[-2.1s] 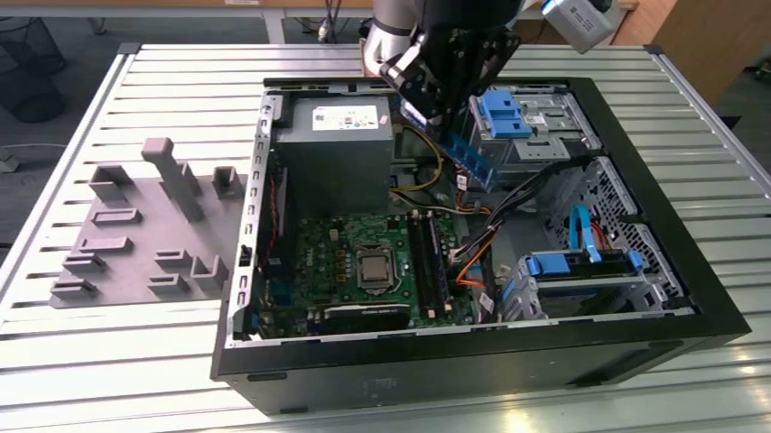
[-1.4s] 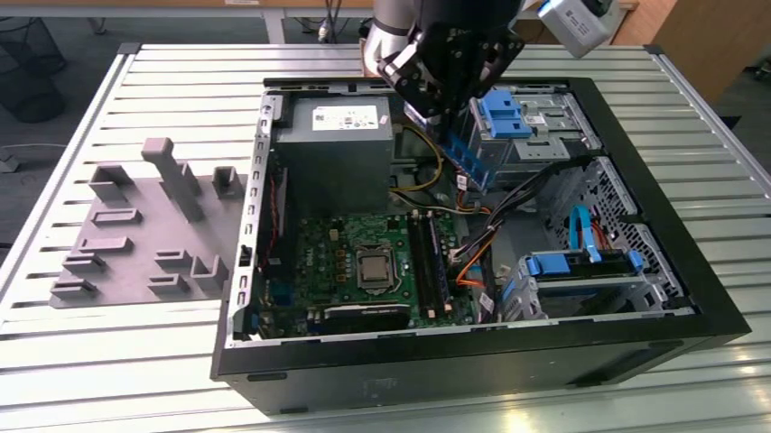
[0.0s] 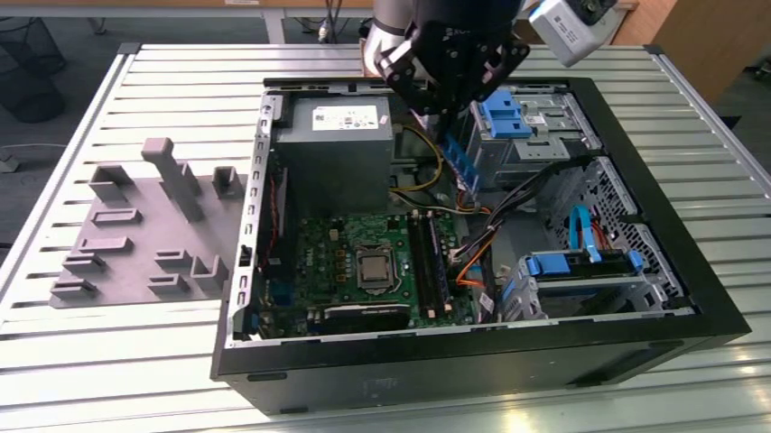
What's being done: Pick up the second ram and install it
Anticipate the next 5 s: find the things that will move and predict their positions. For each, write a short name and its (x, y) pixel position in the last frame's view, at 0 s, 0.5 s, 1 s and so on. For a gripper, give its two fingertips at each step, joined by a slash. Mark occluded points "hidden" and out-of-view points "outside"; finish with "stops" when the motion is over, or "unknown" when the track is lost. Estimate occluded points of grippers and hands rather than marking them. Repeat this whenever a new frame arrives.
blue RAM stick: (445, 149) (444, 152) (443, 154) (442, 156) (442, 159) (441, 162) (440, 165) (439, 169) (438, 174) (437, 178) (436, 185)
gripper: (439, 152)/(436, 153) (439, 152)/(436, 153) (439, 153)/(436, 154) (439, 154)/(436, 154) (439, 154)/(435, 155) (438, 158)/(434, 158) (438, 163)/(434, 163) (437, 167)/(433, 167) (436, 170)/(433, 170) (436, 175)/(432, 175) (435, 181)/(431, 181)

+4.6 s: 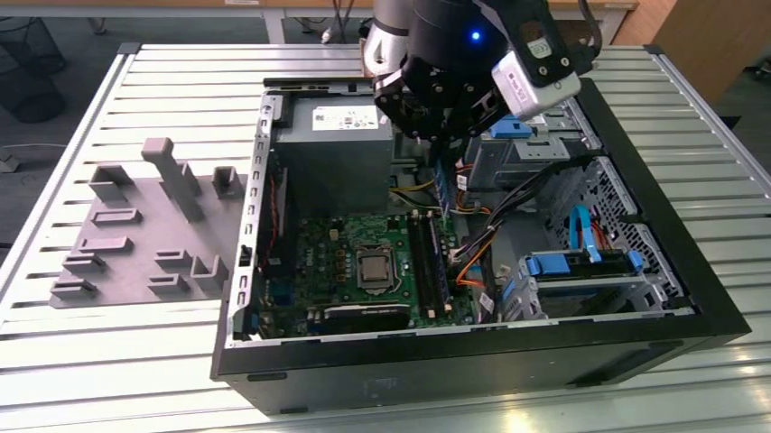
blue RAM stick: (437, 179) (436, 186) (435, 193) (434, 200) (433, 202) (432, 204) (432, 206) (432, 207) (431, 209) (431, 214) (430, 220)
gripper: (435, 176)/(432, 176) (435, 182)/(431, 182) (434, 188)/(430, 188) (433, 193)/(429, 193) (432, 195)/(429, 195) (431, 196)/(428, 196) (431, 196)/(428, 196) (431, 197)/(428, 197) (430, 202)/(427, 202) (429, 207)/(426, 207) (428, 213)/(425, 213)

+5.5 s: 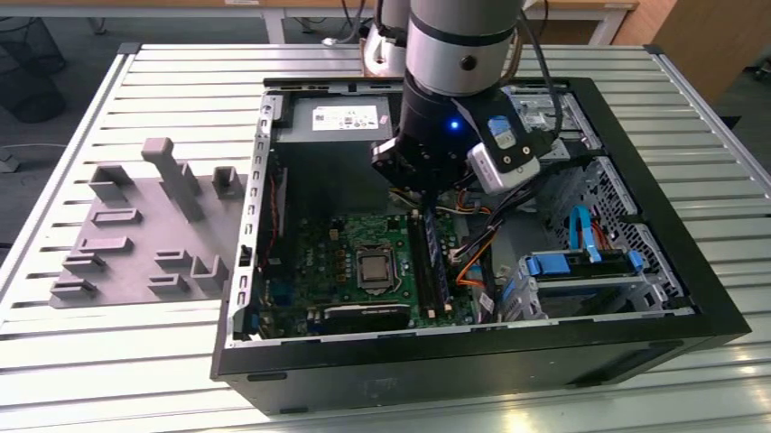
blue RAM stick: (430, 225) (429, 228) (429, 232) (428, 235) (428, 238) (428, 241) (427, 244) (426, 247) stops
gripper: (428, 217)/(424, 217) (427, 221)/(424, 221) (426, 225)/(423, 226) (425, 229)/(422, 229) (425, 229)/(422, 229) (425, 233)/(422, 233) (424, 237)/(421, 237) stops

